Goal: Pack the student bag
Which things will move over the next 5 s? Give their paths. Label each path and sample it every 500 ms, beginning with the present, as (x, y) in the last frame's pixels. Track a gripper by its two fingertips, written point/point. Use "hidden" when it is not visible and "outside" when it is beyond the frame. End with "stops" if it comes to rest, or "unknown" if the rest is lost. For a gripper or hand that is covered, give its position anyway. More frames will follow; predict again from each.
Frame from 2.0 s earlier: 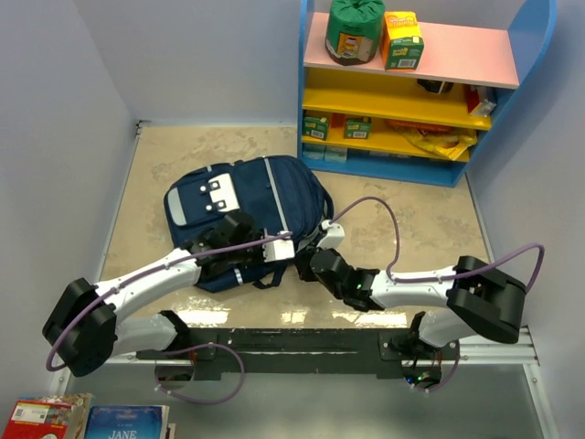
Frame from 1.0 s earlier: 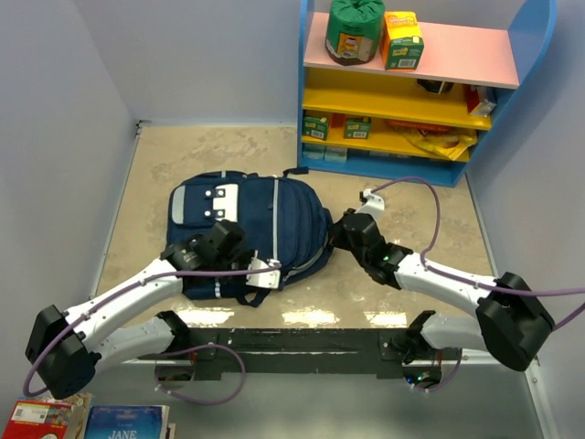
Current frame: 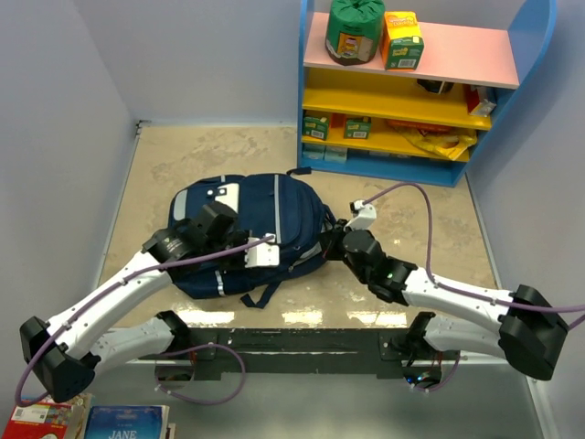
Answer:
navy blue backpack: (250, 234) (249, 235) (248, 235) (251, 237) (256, 237) (258, 236) (257, 234) (261, 229) stops
robot's left gripper: (252, 257)/(252, 257) (251, 256)/(251, 256) (249, 257)/(249, 257) (247, 258)/(247, 258) (244, 248)/(244, 248) (241, 245)/(241, 245) (248, 249)/(248, 249) (255, 242)/(255, 242) stops
robot's right gripper: (319, 235)/(319, 235) (316, 229)/(332, 231) (306, 235)/(317, 238) (312, 228)/(312, 228) (323, 236)/(323, 236) (328, 223)/(334, 226) (308, 245)/(324, 242) (291, 287)/(314, 278) (284, 274)/(301, 268) (289, 270)/(291, 269) (301, 270)/(303, 270)

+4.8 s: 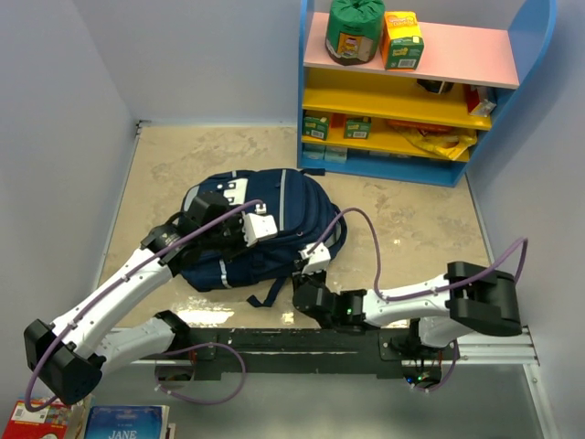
navy blue backpack: (261, 229) (259, 229) (259, 230) (259, 230) (257, 230) (257, 230) (254, 230) (243, 226) (244, 227) (241, 228) (239, 229)
robot's left gripper: (254, 243)/(254, 243) (254, 251)/(254, 251) (252, 252)/(252, 252) (252, 252)/(252, 252) (251, 254)/(251, 254) (253, 255)/(253, 255) (253, 258)/(253, 258) (235, 256)/(235, 256) (253, 221)/(251, 260) (288, 248)/(279, 280) (306, 256)/(299, 277)
robot's right gripper: (293, 269)/(295, 269) (312, 272)/(312, 272) (302, 275)/(316, 270) (294, 277)/(309, 272) (293, 272)/(298, 271) (303, 272)/(303, 272) (321, 260)/(321, 260) (312, 253)/(312, 253) (302, 270)/(302, 270) (300, 274)/(300, 274) (301, 275)/(301, 275)

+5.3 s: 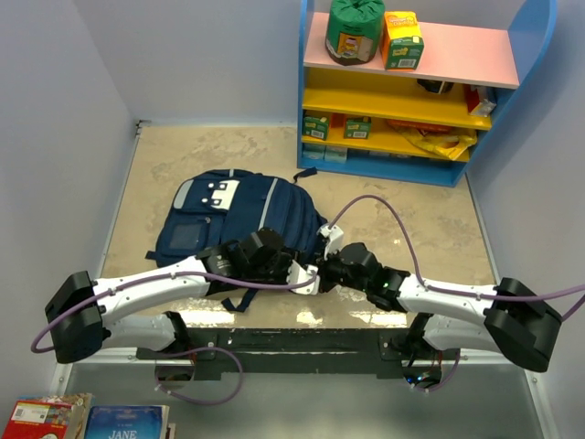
navy blue backpack: (239, 229) (239, 229) (235, 230) (231, 232) (228, 233) (227, 233) (227, 233) (226, 233) (225, 233) (232, 239) (241, 246)
robot's left gripper: (297, 256)/(294, 272) (294, 265)/(294, 266) (289, 276)/(289, 276) (276, 289)/(276, 289) (244, 299)/(244, 299) (236, 295)/(236, 295) (282, 261)/(275, 295) (296, 241)/(297, 273) (292, 251)/(293, 261) (292, 274)/(292, 274) (265, 308)/(265, 308)
robot's right gripper: (300, 277)/(300, 277) (299, 278)/(299, 278) (297, 281)/(297, 281) (298, 285)/(298, 285) (295, 280)/(295, 280) (302, 265)/(302, 265) (301, 264)/(301, 264) (300, 266)/(300, 266) (299, 267)/(299, 267) (302, 274)/(302, 274) (307, 280)/(307, 280)

